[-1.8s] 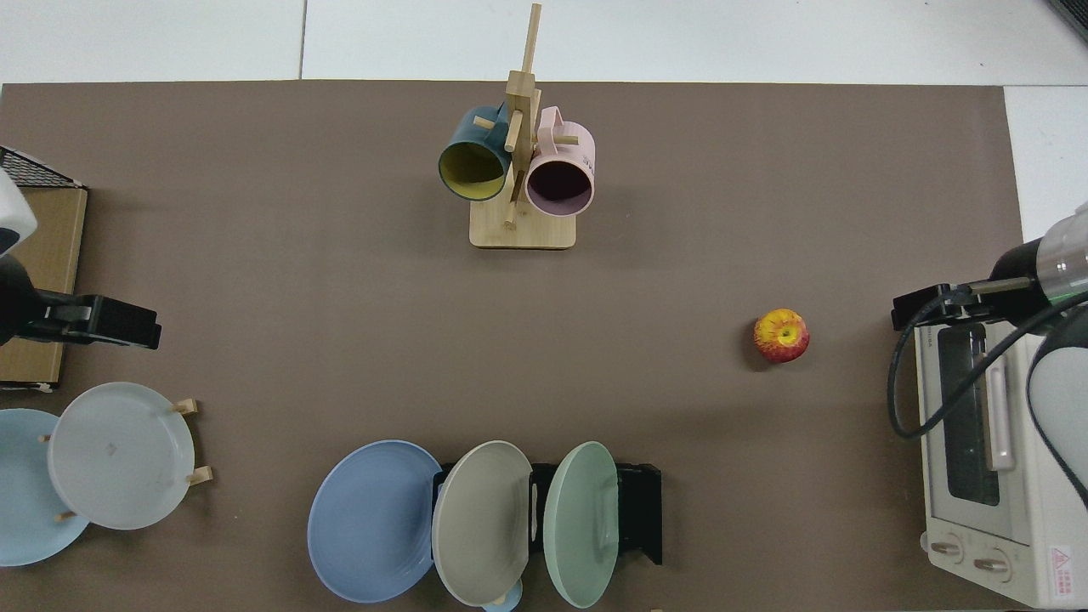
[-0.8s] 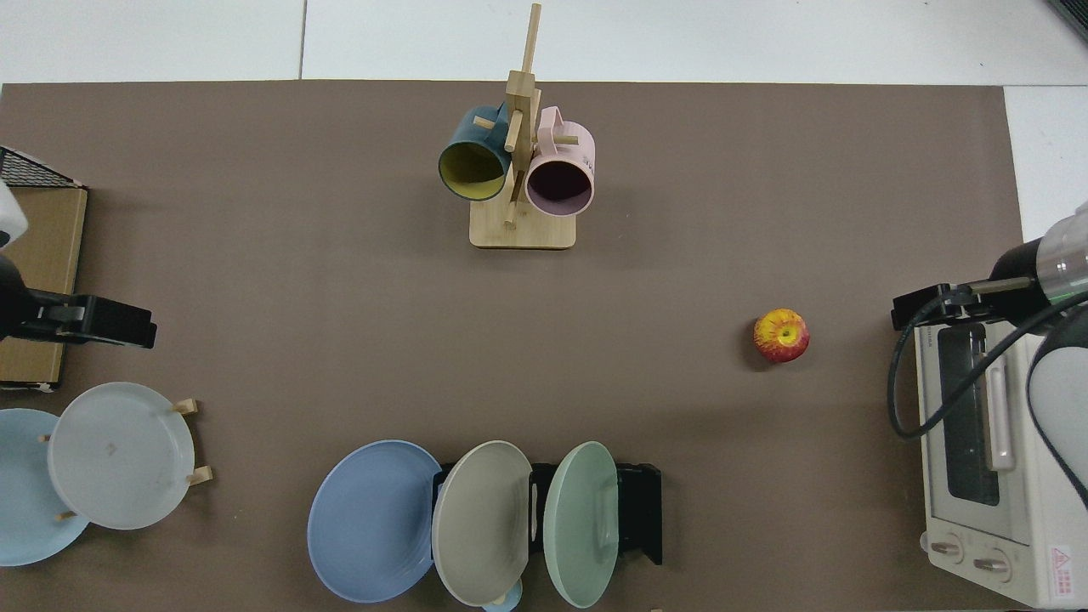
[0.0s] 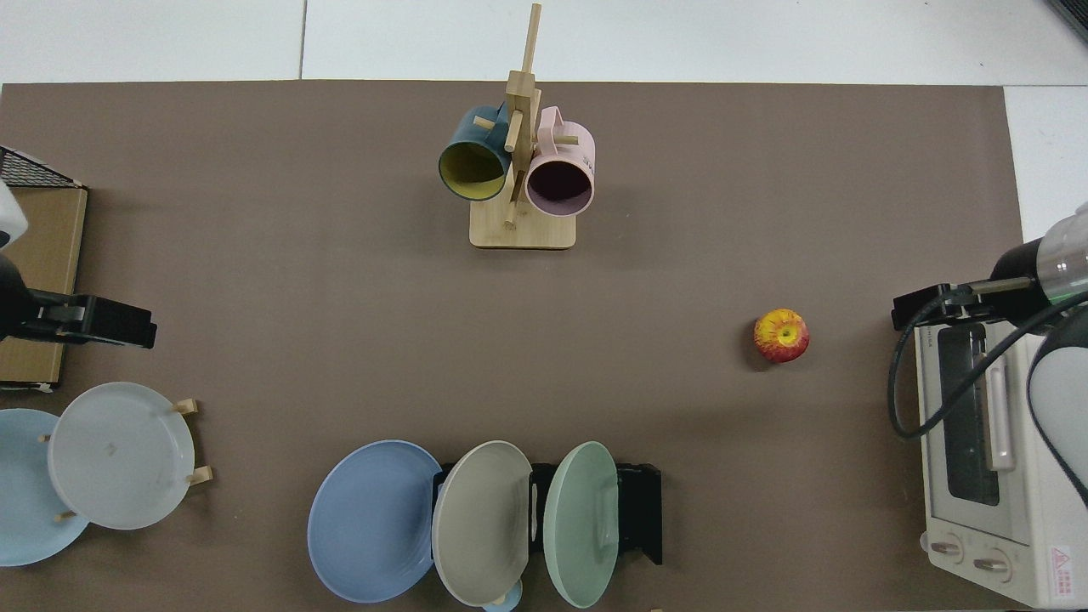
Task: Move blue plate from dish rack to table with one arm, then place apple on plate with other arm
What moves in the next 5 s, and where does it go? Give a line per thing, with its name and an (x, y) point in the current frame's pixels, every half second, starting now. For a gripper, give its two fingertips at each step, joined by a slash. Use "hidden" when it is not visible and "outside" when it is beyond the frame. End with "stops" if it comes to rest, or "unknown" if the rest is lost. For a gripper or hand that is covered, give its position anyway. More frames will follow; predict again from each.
blue plate: (376, 520) (376, 520) (376, 520) (376, 520) (376, 520) (376, 520) (376, 520) (376, 520) (365, 521) (331, 508) (303, 464)
robot's left gripper: (148, 337)/(46, 331) (148, 337)/(46, 331) (146, 338)/(45, 332) (147, 356)/(46, 350) (205, 414)/(113, 405) (291, 487)/(215, 477) (333, 511)/(268, 503) (333, 520)/(296, 514) (318, 519)/(308, 517) (254, 503)/(250, 502) (211, 462)/(207, 462)
robot's right gripper: (990, 315)/(905, 321) (993, 316)/(908, 321) (988, 317)/(903, 320) (984, 317)/(899, 320) (983, 317)/(898, 320) (930, 297)/(849, 298) (871, 279)/(800, 279) (832, 311)/(768, 313) (816, 321)/(756, 323) (804, 320)/(747, 322) (804, 326)/(747, 328)

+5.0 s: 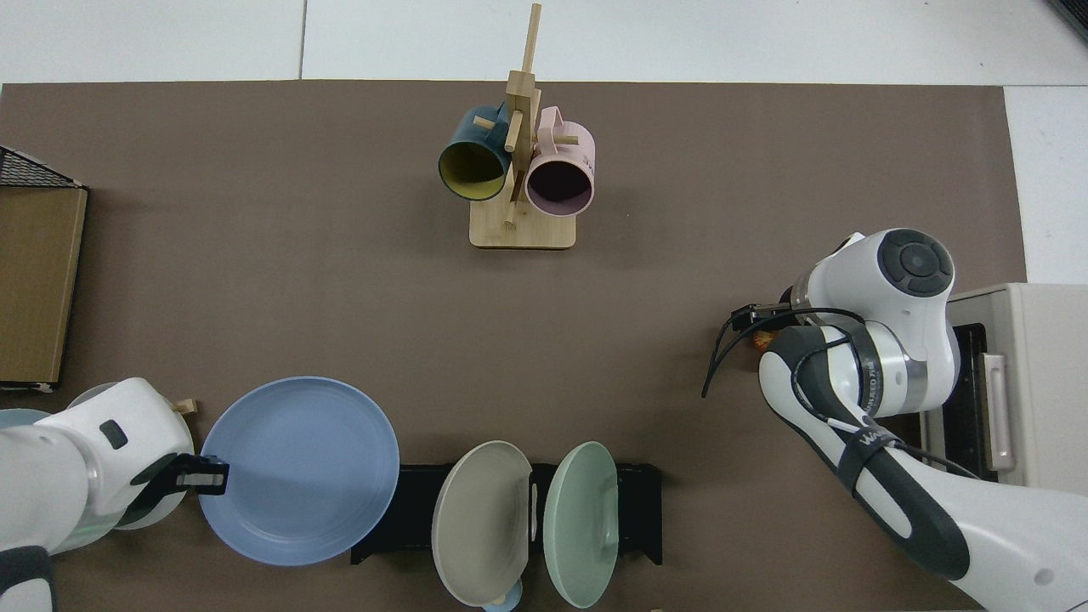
blue plate: (299, 471) (347, 389) (406, 319) (496, 322) (508, 337) stops
red-yellow apple: (780, 335) (782, 335) (789, 333) (823, 321) (835, 321) (760, 339) (694, 361) (615, 377) hidden hidden hidden
robot's left gripper: (210, 468)/(205, 468) (262, 370)/(258, 370) (337, 319)/(334, 319) (437, 326)/(434, 327) (459, 343)/(443, 344) (458, 338)/(399, 338) (333, 327)/(254, 322) (242, 349)/(148, 338) (232, 312)/(137, 301) (227, 308)/(131, 295) (218, 309)/(122, 298)
robot's right gripper: (804, 325)/(747, 327) (796, 332)/(752, 334) (806, 325)/(759, 327) (847, 311)/(794, 312) (859, 310)/(801, 311) (780, 330)/(721, 328) (725, 352)/(667, 349) (647, 376)/(587, 369) (567, 361)/(509, 350) (532, 352)/(481, 342) (527, 341)/(480, 330)

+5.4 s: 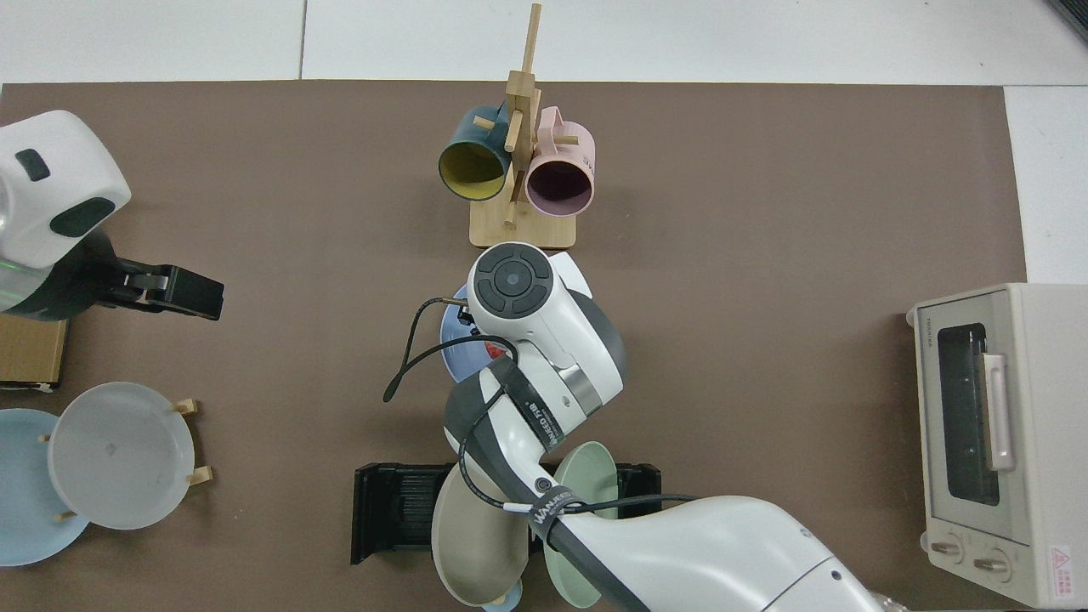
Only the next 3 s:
robot's right gripper: (539, 338)/(494, 325) (538, 352)/(487, 338) (551, 337)/(488, 317) (641, 281)/(569, 272) (801, 257)/(725, 262) (917, 246)/(835, 254) (953, 256)/(870, 265)

